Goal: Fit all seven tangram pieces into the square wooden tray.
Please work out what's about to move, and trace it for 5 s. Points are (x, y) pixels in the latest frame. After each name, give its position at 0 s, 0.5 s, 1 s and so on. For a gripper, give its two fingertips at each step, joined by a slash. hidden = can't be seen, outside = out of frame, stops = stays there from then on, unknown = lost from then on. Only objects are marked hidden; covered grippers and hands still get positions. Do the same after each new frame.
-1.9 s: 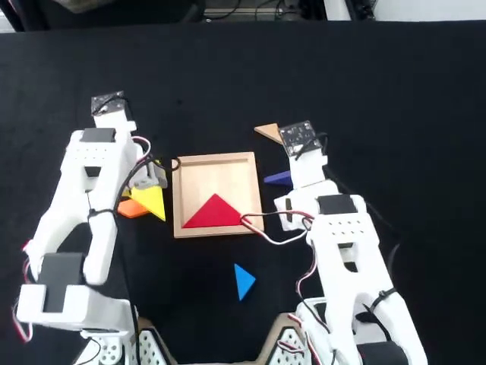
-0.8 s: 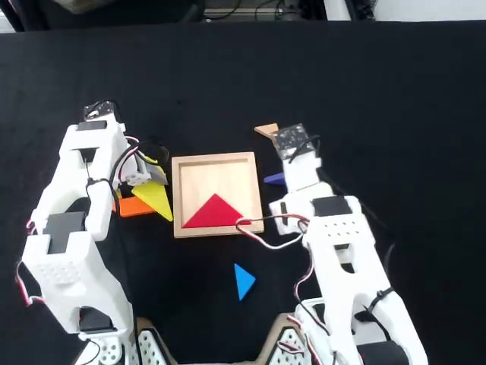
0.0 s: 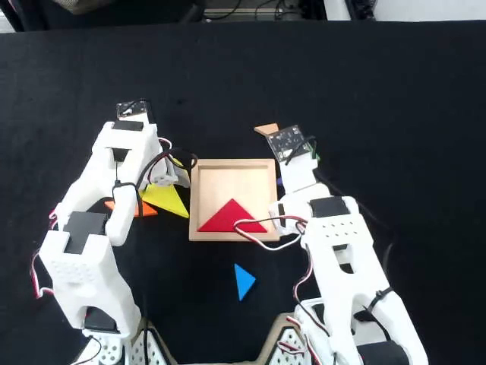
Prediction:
large yellow triangle: (167, 191) (162, 200) (173, 194) (185, 188) (197, 187) (204, 193) (202, 197) (200, 198) (199, 199) (206, 197) (213, 196)
left gripper: (142, 193)/(188, 187) (150, 195)/(167, 191) (165, 185)/(181, 182) (180, 175)/(195, 174) (193, 171)/(207, 171) (199, 177)/(212, 177) (196, 180)/(209, 180) (194, 183)/(212, 185) (193, 186)/(216, 191) (204, 188)/(228, 195) (224, 180)/(247, 184)
right gripper: (296, 224)/(310, 221) (296, 224)/(310, 221) (306, 221)/(319, 218) (315, 218)/(329, 216) (320, 216)/(334, 215) stops

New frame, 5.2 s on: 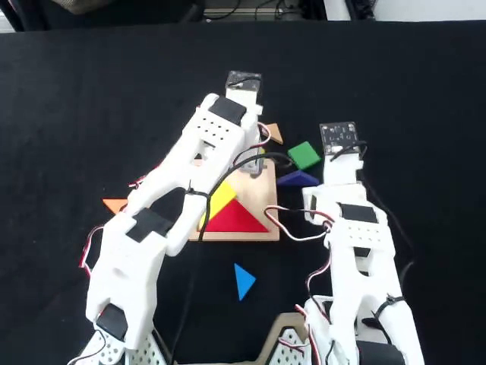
square wooden tray: (234, 200) (232, 204) (228, 208) (228, 208) (224, 215) (223, 216) (220, 220) stops
large red triangle: (234, 220) (233, 224) (231, 229) (229, 229) (223, 235) (222, 236) (220, 241) stops
large yellow triangle: (213, 195) (207, 205) (202, 212) (201, 212) (199, 215) (198, 216) (195, 221) stops
left gripper: (232, 174)/(255, 176) (225, 192)/(245, 197) (220, 197)/(240, 203) (217, 201)/(235, 210) (210, 203)/(227, 213) (217, 191)/(235, 201) (208, 206)/(224, 214) (191, 177)/(207, 184) (154, 173)/(171, 176) (88, 224)/(104, 221) (88, 230)/(103, 226)
right gripper: (324, 217)/(338, 216) (326, 215)/(339, 214) (326, 215)/(339, 214) (326, 215)/(339, 214) (326, 215)/(339, 214) (326, 215)/(339, 214) (326, 215)/(339, 214) (326, 215)/(339, 214) (325, 216)/(339, 215) (323, 217)/(337, 217) (276, 255)/(285, 244)

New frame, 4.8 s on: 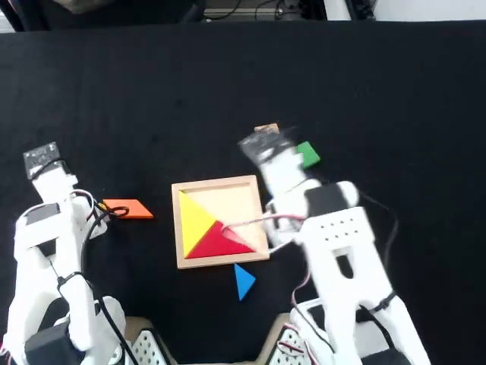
small blue triangle: (244, 281) hidden hidden hidden hidden hidden hidden (318, 254) (319, 249) (319, 240) (315, 223)
left gripper: (88, 230)/(103, 226) (87, 230)/(102, 225) (80, 232)/(96, 226) (78, 233)/(93, 225) stops
right gripper: (290, 233)/(304, 227) (254, 287)/(257, 269) (250, 290)/(246, 271) (254, 283)/(252, 270) (273, 269)/(272, 259) (300, 253)/(301, 244) (306, 252)/(311, 244) (313, 252)/(320, 245) (316, 248)/(324, 241) (316, 241)/(325, 233) (307, 226)/(319, 216)

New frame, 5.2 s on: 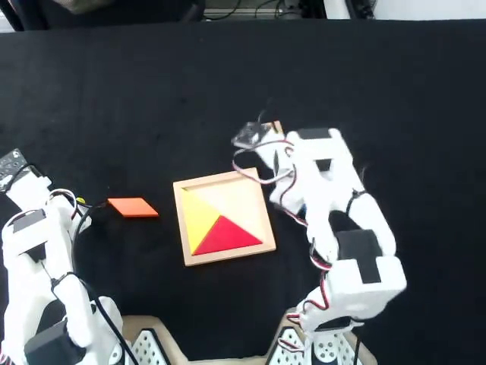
left gripper: (75, 233)/(90, 225) (25, 263)/(39, 254) (16, 305)/(29, 294) (15, 313)/(24, 302) stops
right gripper: (301, 217)/(314, 207) (237, 203)/(247, 190) (155, 223)/(156, 204) (134, 222)/(132, 201) (138, 219)/(133, 199) (131, 213)/(129, 194) (138, 221)/(134, 199) (138, 220)/(133, 198) (135, 218)/(131, 197) stops

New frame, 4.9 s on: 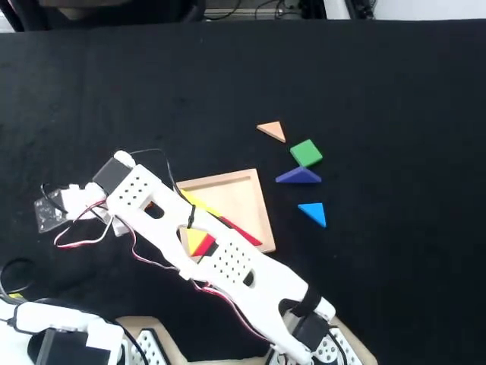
orange parallelogram: (134, 204) (137, 210) (156, 230) hidden hidden hidden hidden (236, 195) (242, 201) (249, 210) (244, 218)
right gripper: (137, 220)/(128, 197) (134, 221)/(132, 199) (155, 229)/(150, 212) (154, 230)/(150, 215) (153, 231)/(150, 217) (153, 233)/(150, 220) (190, 219)/(193, 209) (227, 206)/(237, 198) (238, 207)/(249, 200) (241, 212)/(254, 206) (236, 220)/(248, 213)

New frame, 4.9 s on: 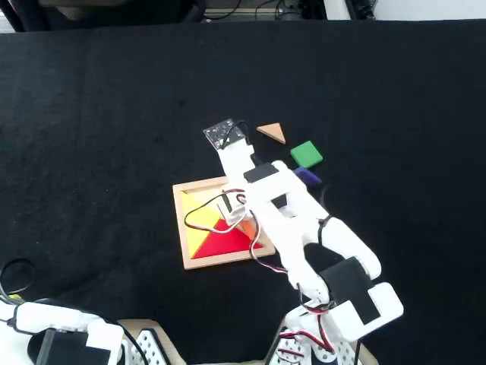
left gripper: (15, 313)/(24, 302) (15, 313)/(24, 302) (15, 313)/(24, 302) (15, 313)/(24, 302) (15, 313)/(24, 302) (15, 313)/(24, 302) (15, 313)/(24, 302) (15, 313)/(24, 302) (17, 309)/(27, 298) (91, 207)/(109, 203) (168, 204)/(185, 205)
right gripper: (236, 220)/(248, 213) (235, 221)/(248, 213) (242, 217)/(255, 210) (240, 216)/(253, 209) (234, 217)/(248, 208) (235, 216)/(253, 207) (235, 227)/(252, 215) (242, 236)/(259, 222) (291, 207)/(308, 202) (346, 202)/(364, 205) (373, 207)/(389, 214)

